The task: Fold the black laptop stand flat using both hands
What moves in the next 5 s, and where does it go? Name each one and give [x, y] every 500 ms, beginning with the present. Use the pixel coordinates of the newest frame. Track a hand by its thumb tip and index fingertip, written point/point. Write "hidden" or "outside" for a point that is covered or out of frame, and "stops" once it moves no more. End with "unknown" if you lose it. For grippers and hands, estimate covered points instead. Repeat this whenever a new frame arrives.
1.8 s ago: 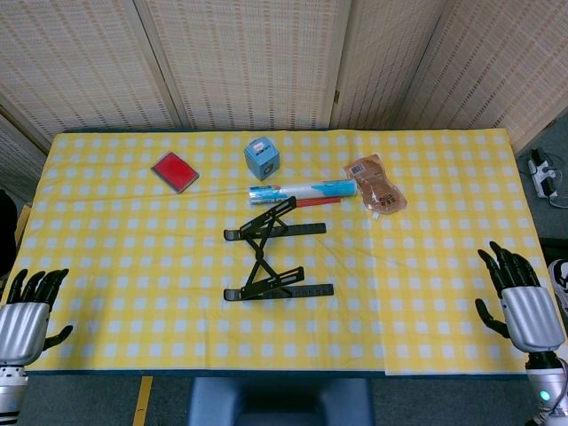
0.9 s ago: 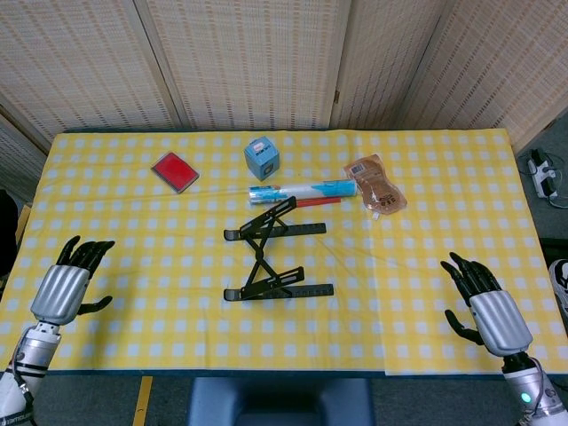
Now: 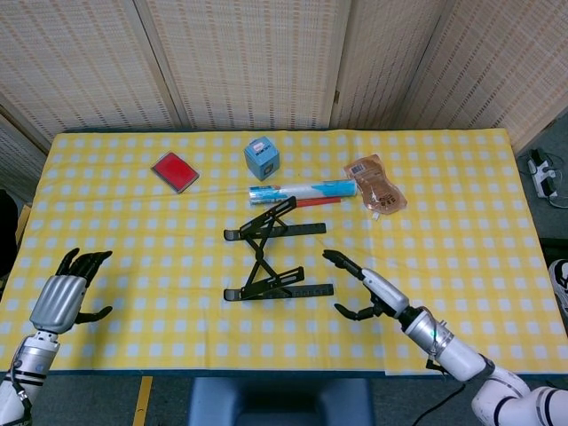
black laptop stand: [273, 255] [273, 255] [277, 269] [280, 285] [284, 301] [284, 301] [284, 301] [281, 300] [277, 299] [270, 298] [264, 296]
left robot hand: [111, 308]/[111, 253] [111, 310]/[111, 255] [112, 310]/[113, 255] [114, 310]/[116, 255] [121, 308]/[124, 253] [122, 306]/[124, 252] [123, 306]/[125, 252] [119, 306]/[120, 252] [115, 306]/[115, 252] stops
right robot hand: [335, 305]/[324, 255] [303, 287]/[289, 257] [302, 301]/[283, 282] [304, 318]/[279, 305] [315, 339]/[287, 319] [340, 320]/[326, 290] [326, 303]/[317, 264] [293, 296]/[284, 255] [266, 296]/[254, 254] [251, 301]/[236, 258] [253, 305]/[234, 259]

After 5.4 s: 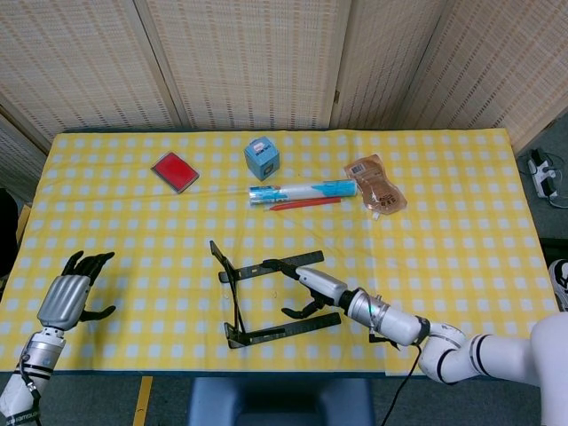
left robot hand: [115, 307]/[114, 254] [120, 308]/[120, 255] [118, 310]/[119, 256] [119, 311]/[119, 257] [120, 312]/[121, 258] [119, 313]/[119, 259] [120, 313]/[121, 259] [133, 315]/[136, 262] [153, 321]/[161, 267] [176, 328]/[188, 274] [195, 335]/[209, 283]
right robot hand: [282, 310]/[262, 264] [310, 344]/[279, 304] [299, 354]/[264, 319] [293, 361]/[258, 327] [280, 363]/[245, 333] [270, 364]/[236, 335] [270, 354]/[239, 321] [264, 324]/[239, 282] [251, 303]/[232, 260] [237, 296]/[219, 254] [228, 301]/[208, 259]

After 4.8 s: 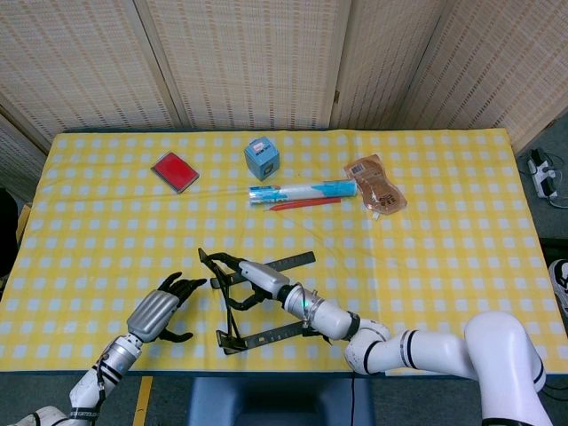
left robot hand: [192, 335]/[206, 280] [199, 335]/[213, 286] [185, 323]/[192, 267] [198, 310]/[207, 262] [209, 308]/[219, 270] [211, 307]/[220, 272] [214, 308]/[219, 275] [208, 314]/[217, 278] [205, 320]/[215, 284] [202, 326]/[212, 290] [202, 332]/[212, 294]
right robot hand: [228, 300]/[208, 257] [229, 303]/[209, 262] [271, 314]/[247, 270] [295, 351]/[262, 311] [274, 370]/[242, 327] [243, 367]/[216, 322] [232, 356]/[212, 305] [236, 340]/[220, 297] [258, 333]/[239, 289] [280, 330]/[256, 283] [289, 327]/[266, 279]

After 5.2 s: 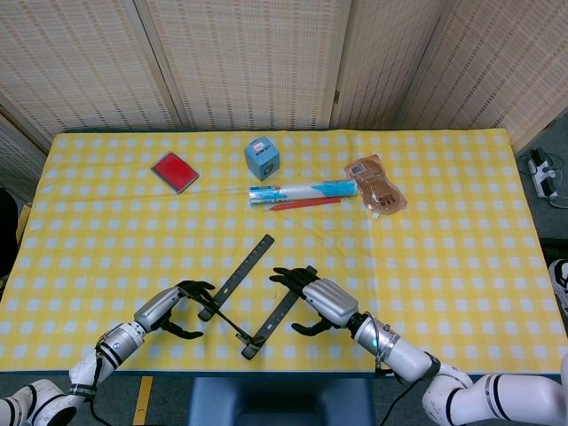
left robot hand: [202, 334]/[212, 296] [199, 330]/[207, 296] [195, 328]/[203, 290] [194, 329]/[202, 290] [194, 329]/[201, 291] [194, 329]/[201, 291] [193, 329]/[201, 290] [198, 318]/[206, 272] [212, 309]/[225, 261] [215, 300]/[226, 253] [210, 291]/[221, 243]
right robot hand: [293, 326]/[270, 278] [295, 330]/[272, 283] [290, 351]/[263, 306] [282, 371]/[253, 328] [283, 369]/[253, 327] [285, 374]/[253, 332] [285, 378]/[252, 335] [294, 346]/[267, 297] [306, 330]/[283, 276] [312, 328]/[289, 273] [316, 331]/[291, 279]

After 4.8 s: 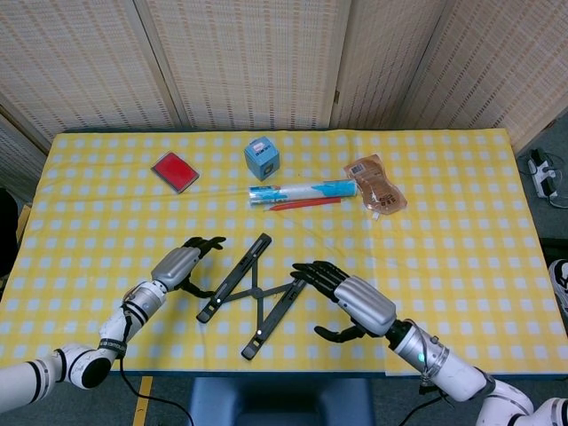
black laptop stand: [256, 296] [256, 296] [259, 298] [273, 307] [277, 310] [277, 310] [277, 310] [275, 309] [271, 308] stops
left robot hand: [214, 294]/[223, 247] [203, 285]/[219, 236] [216, 293]/[233, 244] [232, 315]/[251, 264] [231, 296]/[252, 247] [241, 286]/[261, 238] [244, 285]/[264, 238] [243, 285]/[262, 237] [244, 286]/[262, 238] [248, 290]/[266, 243] [245, 289]/[262, 241]
right robot hand: [315, 328]/[291, 274] [318, 335]/[291, 288] [322, 332]/[296, 285] [325, 330]/[296, 284] [328, 324]/[295, 286] [315, 316]/[288, 294] [308, 322]/[285, 303] [302, 327]/[278, 310] [298, 326]/[272, 310] [290, 325]/[264, 308] [284, 326]/[254, 310]

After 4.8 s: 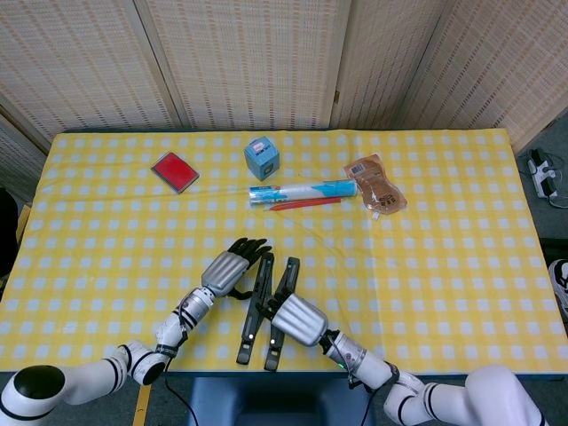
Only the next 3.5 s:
left robot hand: [251, 294]/[271, 248] [237, 284]/[253, 234] [226, 278]/[238, 224] [220, 276]/[231, 223] [218, 275]/[227, 222] [210, 272]/[218, 218] [172, 267]/[173, 211] [130, 264]/[122, 208]
right robot hand: [284, 325]/[257, 306] [283, 327]/[250, 314] [282, 328]/[245, 318] [282, 326]/[242, 314] [279, 322]/[242, 312] [280, 316]/[245, 298] [322, 299]/[290, 261] [375, 282]/[358, 232]

